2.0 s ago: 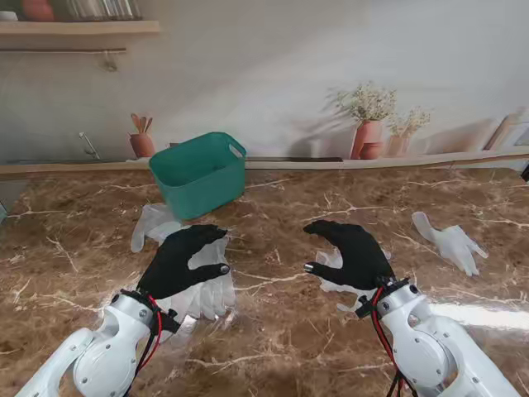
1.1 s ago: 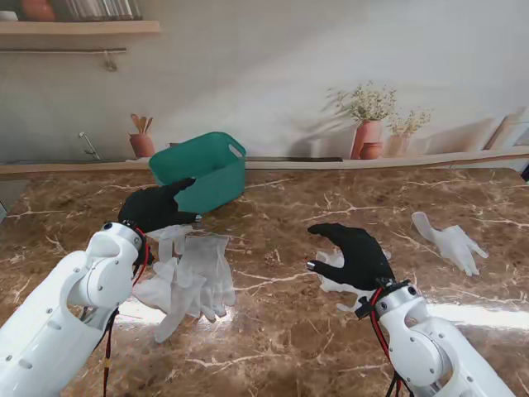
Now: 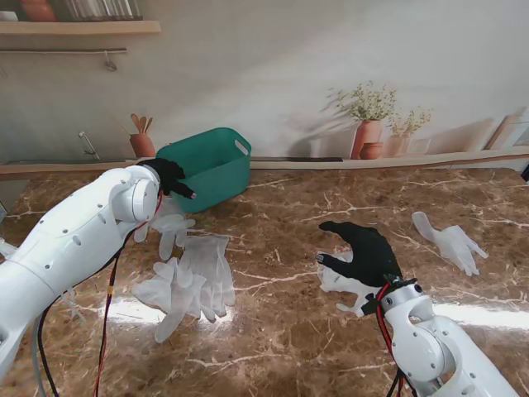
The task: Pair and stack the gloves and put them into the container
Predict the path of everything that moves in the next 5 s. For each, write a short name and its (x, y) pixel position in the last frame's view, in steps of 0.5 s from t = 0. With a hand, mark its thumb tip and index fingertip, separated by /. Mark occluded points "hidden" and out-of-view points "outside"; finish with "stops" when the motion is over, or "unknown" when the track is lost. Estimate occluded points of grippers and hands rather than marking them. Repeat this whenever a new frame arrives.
teal plastic basket: (204, 170) (214, 171) (241, 177) (281, 188) (299, 194) (302, 197) stops
translucent white glove: (350, 283) (350, 283) (350, 283) (350, 283) (350, 283) (350, 283) (350, 283) (350, 283) (350, 283) (340, 278) (329, 272)
left black robot hand: (195, 196)/(184, 175) (191, 192)/(190, 170) (207, 184)/(209, 164) (245, 198)/(248, 180) (261, 206)/(265, 188) (265, 212)/(267, 193) (256, 229)/(257, 205) (245, 251)/(243, 221) (233, 273)/(230, 237) (234, 272)/(233, 238) (235, 270)/(236, 239)
right black robot hand: (317, 257)/(319, 226) (318, 257)/(321, 227) (319, 258)/(322, 228) (322, 258)/(325, 229) (324, 259)/(327, 229) (325, 259)/(329, 229) (328, 270)/(328, 238) (331, 284)/(326, 250) (334, 299)/(325, 261) (324, 280)/(319, 252) (313, 260)/(314, 242)

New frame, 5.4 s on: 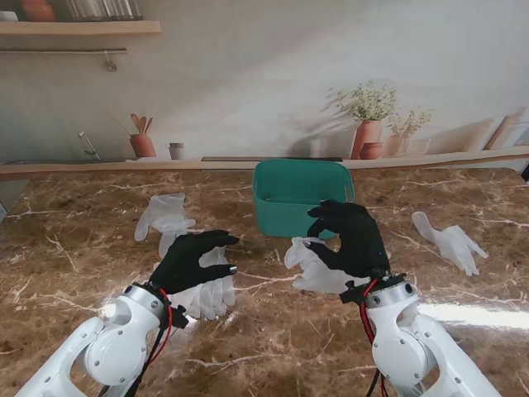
translucent white glove: (320, 268) (293, 287) (271, 302) (265, 306) (270, 297) (269, 290) (268, 289) (273, 288) (277, 288) (285, 297) (282, 289)
left black robot hand: (236, 269)/(238, 240) (245, 276)/(257, 236) (251, 287)/(277, 246) (250, 298)/(281, 259) (256, 298)/(262, 264) (264, 289)/(261, 269) (268, 278)/(265, 266) (270, 269)/(266, 260) (270, 263)/(265, 257) (260, 270)/(259, 266) (261, 295)/(271, 259)
right black robot hand: (305, 244)/(309, 234) (280, 261)/(281, 250) (260, 275)/(261, 259) (254, 277)/(255, 257) (269, 255)/(268, 243) (292, 249)/(295, 227) (300, 266)/(299, 230) (296, 290)/(288, 242) (294, 306)/(280, 254) (294, 289)/(290, 269) (287, 274)/(289, 257)

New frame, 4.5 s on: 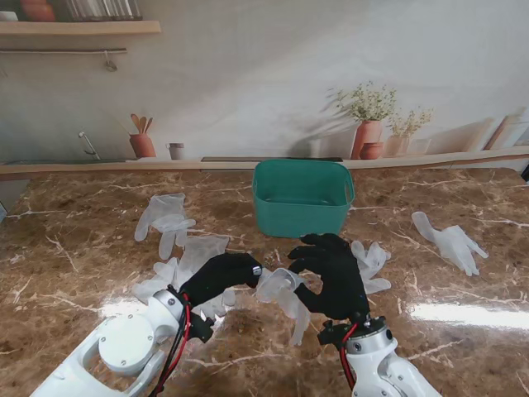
translucent white glove: (285, 298) (282, 289) (280, 296) (266, 323) (266, 332) (269, 327) (275, 313) (275, 309) stops
left black robot hand: (260, 270)/(259, 266) (261, 296)/(272, 259) (267, 286)/(268, 262) (253, 311)/(254, 295) (253, 315)/(252, 300) (259, 300)/(256, 286) (265, 274)/(264, 258) (261, 264)/(267, 242) (250, 256)/(255, 230) (247, 262)/(251, 232) (245, 264)/(248, 234)
right black robot hand: (294, 288)/(290, 270) (287, 274)/(289, 256) (285, 280)/(291, 260) (293, 314)/(301, 298) (284, 313)/(292, 298) (283, 292)/(291, 281) (290, 265)/(297, 254) (296, 260)/(298, 242) (329, 275)/(332, 253) (331, 300)/(328, 272) (330, 289)/(330, 270)

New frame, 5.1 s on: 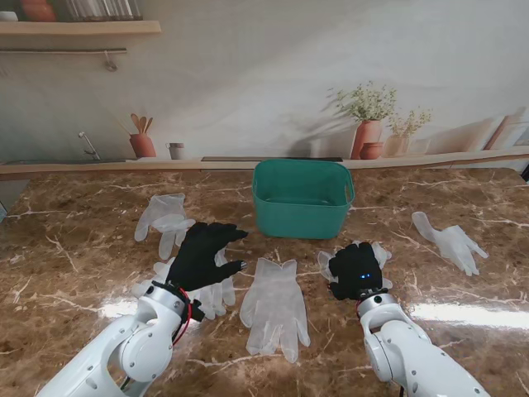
translucent white glove: (355, 267) (350, 264) (318, 262) (300, 268) (285, 266) (275, 266) (271, 274) (271, 281) (271, 286) (273, 288) (275, 291)
left black robot hand: (245, 265)/(247, 234) (243, 263)/(245, 233) (246, 265)/(251, 232) (253, 270)/(247, 257) (284, 297)/(281, 256) (282, 289)/(267, 248) (274, 282)/(260, 248) (274, 284)/(261, 248) (273, 285)/(261, 248) (270, 283)/(260, 249) (267, 281)/(260, 250)
right black robot hand: (330, 287)/(331, 270) (335, 270)/(335, 259) (320, 250)/(322, 240) (310, 247)/(313, 235) (282, 246)/(287, 235) (267, 252)/(272, 239) (259, 259)/(266, 243) (277, 264)/(283, 224) (287, 266)/(294, 217) (285, 266)/(293, 232) (284, 266)/(292, 246)

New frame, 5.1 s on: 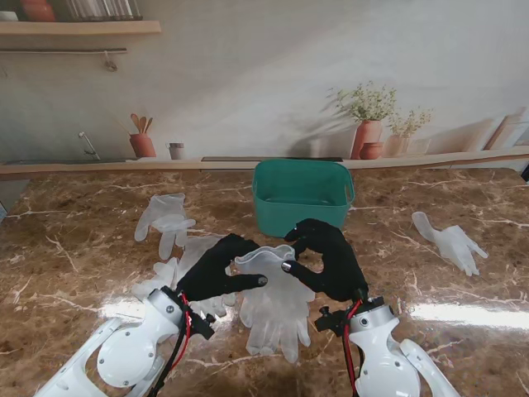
translucent white glove: (275, 291) (270, 300) (262, 325) (255, 348) (263, 329) (268, 316) (268, 311) stops
left black robot hand: (266, 280)/(260, 250) (259, 280)/(252, 262) (251, 314)/(248, 295) (244, 330)/(242, 309) (253, 302)/(249, 284) (263, 279)/(259, 263) (265, 275)/(264, 257) (261, 271)/(266, 246) (255, 261)/(257, 232) (247, 257)/(247, 224) (237, 264)/(237, 227)
right black robot hand: (283, 265)/(292, 249) (287, 277)/(291, 258) (283, 311)/(287, 292) (279, 330)/(283, 309) (279, 297)/(287, 286) (286, 272)/(293, 264) (288, 268)/(294, 257) (291, 266)/(293, 248) (324, 257)/(329, 233) (327, 255)/(334, 227) (286, 265)/(289, 237)

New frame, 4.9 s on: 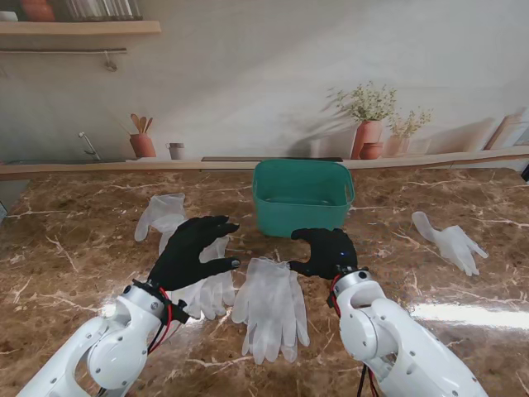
translucent white glove: (275, 309) (275, 308) (275, 307) (274, 306) (287, 283) (287, 297) (285, 303) stops
translucent white glove: (268, 309) (268, 308) (268, 307) (269, 306) (283, 283) (283, 297) (281, 304) stops
left black robot hand: (239, 263)/(239, 227) (232, 265)/(232, 228) (233, 265)/(234, 230) (234, 264)/(235, 231) (233, 264)/(234, 231) (235, 264)/(236, 232) (236, 264)/(237, 232) (234, 264)/(237, 232) (231, 264)/(232, 231) (227, 265)/(229, 232) (226, 266)/(228, 234)
right black robot hand: (288, 264)/(292, 236) (276, 271)/(278, 243) (278, 273)/(276, 251) (279, 275)/(274, 258) (295, 253)/(291, 240) (293, 288)/(286, 277) (286, 316)/(280, 301) (285, 316)/(277, 304) (288, 289)/(257, 273) (274, 293)/(244, 277) (270, 309)/(241, 279)

